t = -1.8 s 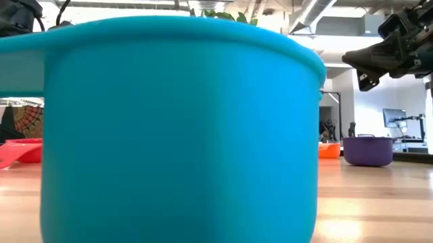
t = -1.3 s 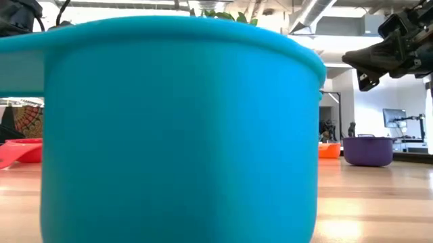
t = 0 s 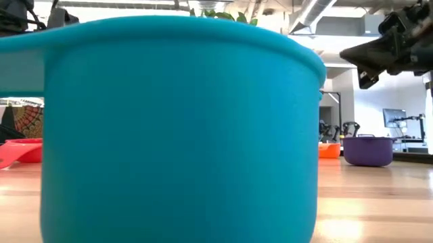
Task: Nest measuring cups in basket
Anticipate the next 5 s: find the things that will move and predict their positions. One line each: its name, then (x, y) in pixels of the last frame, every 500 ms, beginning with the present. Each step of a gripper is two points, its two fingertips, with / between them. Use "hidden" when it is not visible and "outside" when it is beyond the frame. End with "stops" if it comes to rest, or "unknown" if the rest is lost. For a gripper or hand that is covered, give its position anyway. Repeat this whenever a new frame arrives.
teal measuring cup: (170, 130) (170, 130) (170, 130) (170, 130) (170, 130) (170, 130) (172, 121) (206, 82) (318, 67) (271, 111) (271, 120)
robot's left gripper: (122, 55)/(122, 55) (129, 59)/(129, 59) (146, 51)/(146, 51) (209, 36)/(209, 34) (229, 70)/(235, 55) (207, 72)/(211, 46) (208, 150)/(214, 137) (272, 116)/(274, 114) (318, 77)/(319, 77) (270, 121)/(271, 120) (308, 77)/(308, 77)
robot's right gripper: (343, 49)/(340, 53) (335, 54)/(334, 59) (339, 49)/(336, 53) (338, 48)/(336, 53) (337, 58)/(333, 69) (345, 50)/(336, 68) (348, 46)/(338, 65) (352, 41)/(346, 56) (347, 52)/(345, 59) (340, 49)/(339, 56) (349, 58)/(348, 67)

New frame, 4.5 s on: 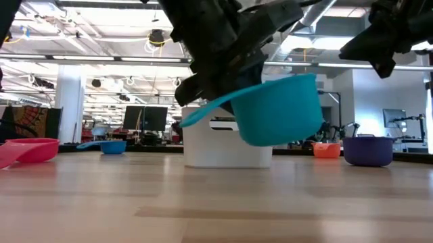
teal measuring cup: (271, 111) (271, 120) (272, 129) (274, 140) (273, 138) (275, 152) (296, 154) stops
yellow measuring cup: hidden hidden hidden hidden hidden hidden hidden hidden hidden (376, 94) (329, 53)
robot's left gripper: (270, 121)/(271, 120) (308, 77)/(308, 77) (281, 85)/(282, 84) (277, 161)/(279, 160) (280, 165)/(287, 162) (304, 129)/(327, 116) (286, 74)/(302, 66) (231, 87)/(242, 87) (214, 38)/(222, 37) (278, 46)/(292, 42) (290, 14)/(304, 11)
robot's right gripper: (340, 49)/(339, 56) (349, 58)/(348, 67) (403, 68)/(400, 73) outside outside outside outside outside outside (383, 55)/(384, 56) (345, 44)/(346, 45)

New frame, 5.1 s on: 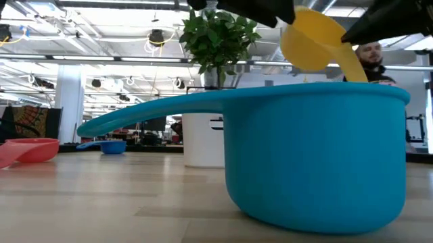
teal measuring cup: (296, 154) (296, 154) (296, 154) (296, 154) (296, 154) (296, 154) (310, 153) (332, 153) (332, 153) (328, 154) (328, 154)
yellow measuring cup: (319, 45) (311, 39) (304, 48) hidden (294, 3) (294, 18) (302, 56) (315, 101) (315, 101) (310, 116) (310, 116)
robot's left gripper: (283, 13)/(297, 11) (279, 25)/(292, 25) (283, 31)/(284, 31) (290, 1)/(291, 1) outside (369, 10)/(369, 9) (360, 36)/(357, 24) outside outside outside (261, 49)/(265, 47)
robot's right gripper: (342, 38)/(342, 38) (333, 23)/(333, 24) (342, 5)/(342, 5) outside/(367, 7) (407, 18)/(405, 36) (429, 21)/(423, 45) outside (398, 43)/(395, 65) (354, 21)/(344, 55) (360, 54)/(355, 76) (304, 65)/(313, 68)

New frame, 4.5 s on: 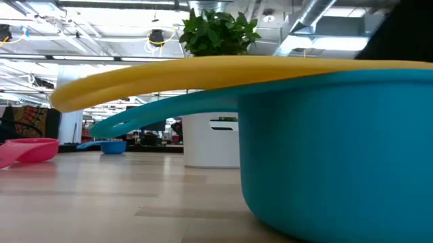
purple measuring cup: hidden hidden hidden hidden hidden hidden (296, 68) (294, 52) (294, 45) (294, 40) (294, 36)
robot's left gripper: outside (261, 49)/(265, 47) (227, 76)/(229, 77) (201, 71)/(202, 70) (211, 72)/(213, 71) (230, 60)/(233, 57) (262, 45)/(270, 44) (281, 58)/(288, 57) (282, 67)/(290, 67) (286, 53)/(294, 51) (300, 53)/(305, 50)
robot's right gripper: (360, 54)/(355, 76) (304, 65)/(313, 68) (313, 107)/(322, 107) (340, 130)/(336, 130) (351, 153)/(343, 151) (321, 125)/(322, 125) (302, 75)/(303, 76) (299, 61)/(300, 63) (301, 56)/(302, 58) (301, 47)/(302, 49) (300, 47)/(300, 48)

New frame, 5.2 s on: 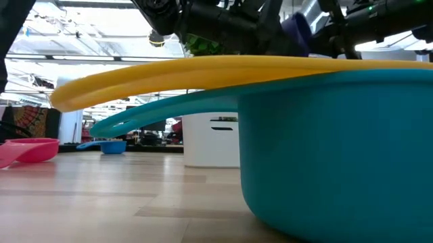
teal measuring cup: (328, 154) (328, 154) (328, 154) (328, 154) (328, 154) (328, 154) (328, 154) (328, 154) (325, 154) (316, 154) (309, 154)
yellow measuring cup: (310, 116) (310, 116) (310, 116) (310, 116) (310, 116) (310, 116) (310, 116) (310, 116) (306, 117) (298, 118) (286, 116)
purple measuring cup: (294, 36) (294, 32) (285, 35) (281, 41) (281, 31) (280, 26) hidden hidden hidden hidden (302, 49)
robot's left gripper: (299, 51)/(305, 48) (299, 48)/(301, 47) (296, 58)/(297, 58) (291, 64)/(291, 64) (282, 53)/(282, 53) outside outside outside outside outside outside
robot's right gripper: (300, 46)/(301, 48) (299, 43)/(300, 45) (289, 42)/(290, 44) (288, 45)/(289, 47) (288, 35)/(291, 41) (305, 5)/(309, 22) (317, 17)/(321, 36) (306, 11)/(309, 30) outside/(312, 10) outside/(311, 8) outside/(315, 3)

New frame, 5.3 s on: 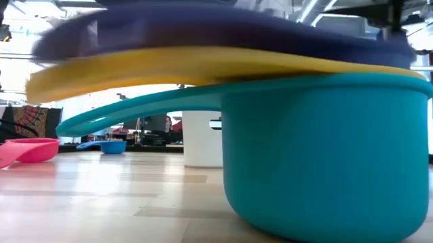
teal measuring cup: (304, 153) (304, 153) (304, 153) (304, 153) (296, 153) (260, 151) (248, 150) stops
yellow measuring cup: (276, 112) (276, 112) (276, 112) (276, 112) (270, 114) (245, 122) (235, 123) stops
purple measuring cup: (271, 71) (273, 86) (273, 86) (273, 86) (267, 90) (241, 106) (231, 109) stops
robot's left gripper: outside (165, 43)/(165, 41) (169, 103)/(169, 102) (152, 141)/(151, 140) (158, 133)/(157, 131) (166, 100)/(166, 98) (154, 58)/(153, 56) (210, 18)/(210, 17) (195, 46)/(195, 46) (184, 71)/(187, 68) (179, 77)/(183, 73)
robot's right gripper: outside/(327, 16) outside outside outside outside (260, 71)/(300, 96) outside/(370, 4) (322, 60)/(331, 62) (330, 105)/(339, 106) (325, 127)/(343, 130) (325, 142)/(339, 144)

